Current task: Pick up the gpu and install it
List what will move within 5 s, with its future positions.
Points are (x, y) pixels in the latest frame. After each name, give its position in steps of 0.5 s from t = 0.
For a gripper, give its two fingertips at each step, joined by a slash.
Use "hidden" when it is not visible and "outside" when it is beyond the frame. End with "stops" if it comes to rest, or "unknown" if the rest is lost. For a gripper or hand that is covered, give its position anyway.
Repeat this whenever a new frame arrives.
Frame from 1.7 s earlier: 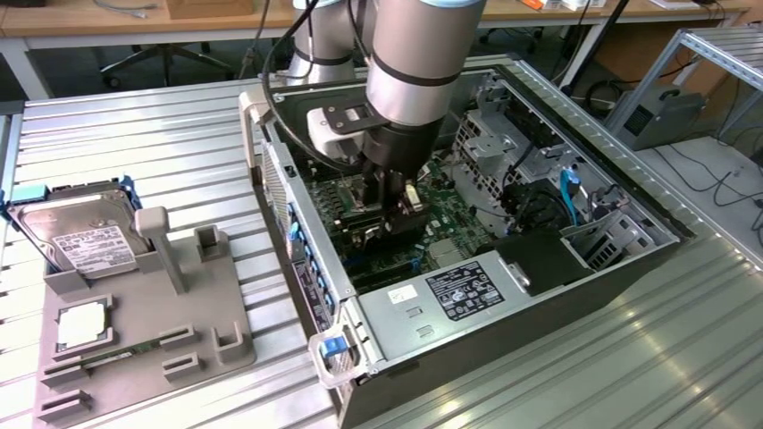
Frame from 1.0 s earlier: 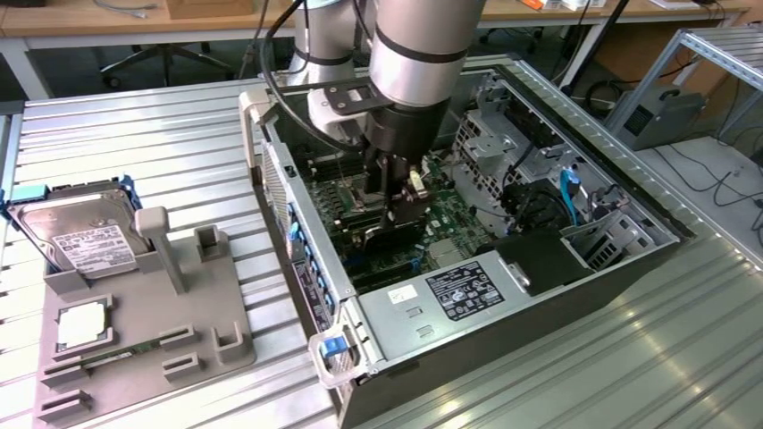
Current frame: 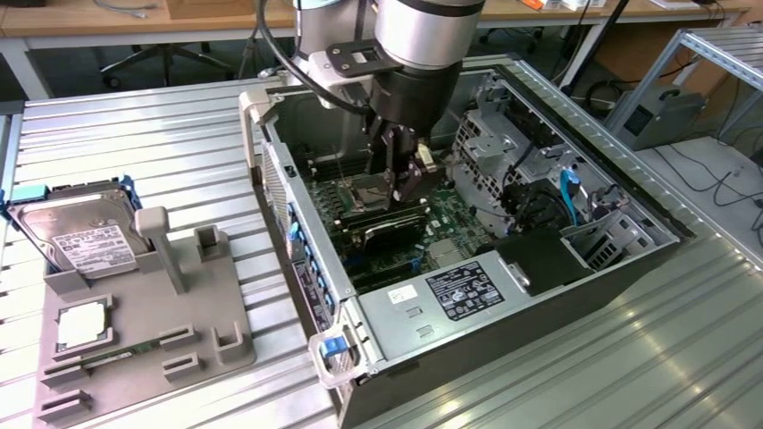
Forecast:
robot gripper: (408, 201)/(390, 175) (408, 201)/(390, 175) (408, 201)/(390, 175) (408, 201)/(390, 175) (403, 196)/(393, 180) (399, 191)/(395, 184) (397, 195)/(394, 190) (395, 201)/(392, 196) (393, 208)/(390, 203) (391, 214)/(388, 209) (390, 218)/(388, 213)

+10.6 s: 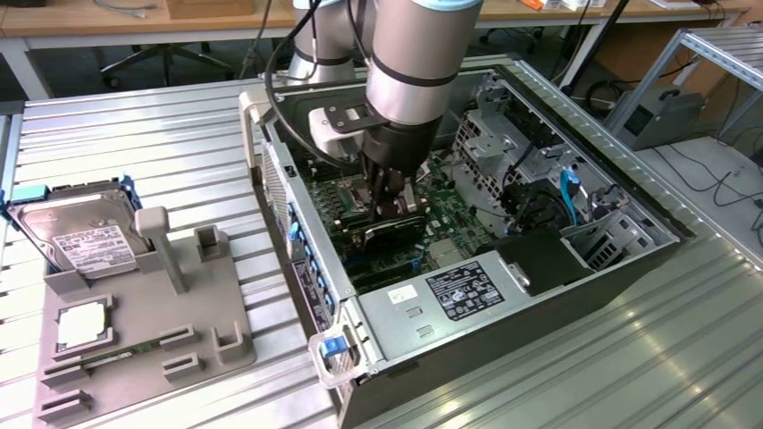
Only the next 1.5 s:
robot gripper: (390, 219)/(387, 214) (392, 211)/(390, 206) (393, 205)/(390, 200) (393, 199)/(391, 194)

